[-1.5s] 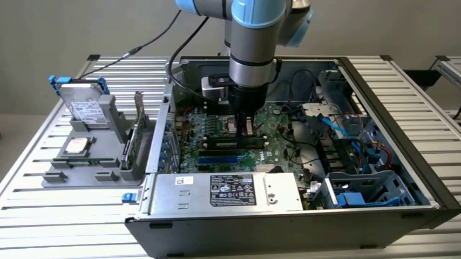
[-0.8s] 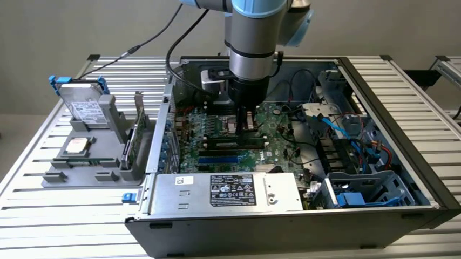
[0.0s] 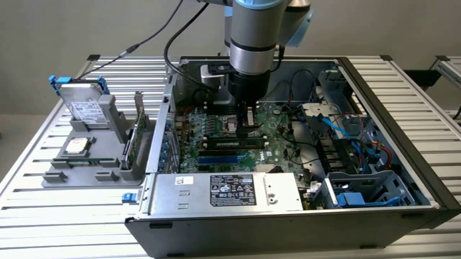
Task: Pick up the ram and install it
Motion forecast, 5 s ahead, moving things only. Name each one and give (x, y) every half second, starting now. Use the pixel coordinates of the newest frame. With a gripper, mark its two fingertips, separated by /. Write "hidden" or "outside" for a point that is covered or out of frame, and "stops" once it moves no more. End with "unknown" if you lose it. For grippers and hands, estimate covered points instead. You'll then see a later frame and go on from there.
gripper: (240, 132)/(242, 139) (241, 135)/(241, 135) (241, 135)/(241, 135) (241, 135)/(241, 135) (241, 135)/(241, 135) (245, 136)/(245, 136) (252, 136)/(252, 136) stops

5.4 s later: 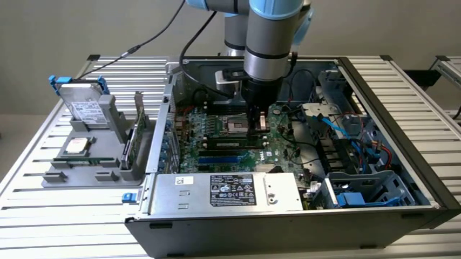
gripper: (251, 139)/(251, 139) (252, 139)/(252, 139) (251, 138)/(251, 138) (249, 137)/(249, 137) (244, 136)/(244, 136) (238, 135)/(238, 136) (231, 135)/(231, 135) (228, 135)/(228, 135) stops

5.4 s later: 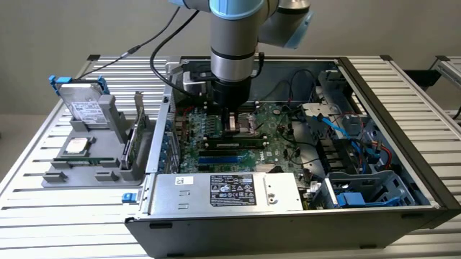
gripper: (227, 140)/(227, 140) (227, 139)/(227, 139) (228, 137)/(228, 137) (235, 138)/(235, 138) (237, 138)/(237, 138) (239, 137)/(239, 137) stops

